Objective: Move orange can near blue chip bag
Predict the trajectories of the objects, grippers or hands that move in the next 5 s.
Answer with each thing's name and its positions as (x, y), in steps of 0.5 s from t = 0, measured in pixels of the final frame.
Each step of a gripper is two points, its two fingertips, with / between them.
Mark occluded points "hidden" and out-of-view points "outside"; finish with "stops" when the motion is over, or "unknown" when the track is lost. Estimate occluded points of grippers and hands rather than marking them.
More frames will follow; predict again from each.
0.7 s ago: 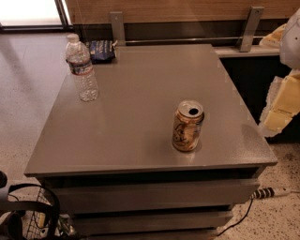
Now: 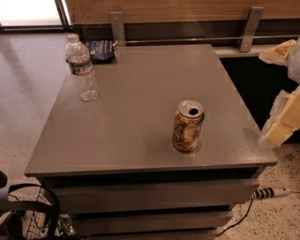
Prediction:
orange soda can: (187, 126) (187, 126) (187, 126) (187, 126) (187, 126) (187, 126) (187, 126) (187, 126) (187, 124) (186, 120) (185, 107)
robot gripper: (262, 143)/(260, 57) (246, 143)/(247, 60) (231, 143)/(235, 63) (217, 144)/(223, 68) (204, 148)/(212, 79) (196, 146)/(204, 81) (191, 148)/(199, 86) (185, 145)/(194, 94) (179, 130)/(187, 107) (178, 125)/(185, 102) (178, 112)/(184, 90)

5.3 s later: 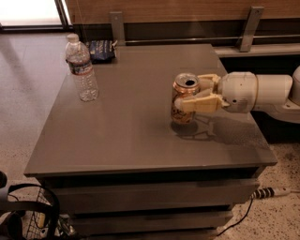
orange soda can: (185, 99) (179, 78) (172, 57) (167, 41) (161, 33) (160, 31) (157, 32) (153, 36) (144, 41) (136, 48) (132, 53)
robot gripper: (177, 103)/(184, 81) (171, 81)/(177, 62) (164, 58)/(171, 42) (158, 40)/(165, 27) (152, 32)/(161, 21) (150, 31)/(159, 19) (147, 32)/(156, 21) (144, 36)/(152, 25) (135, 41)/(143, 30) (127, 47)/(135, 36) (123, 52)/(130, 41)

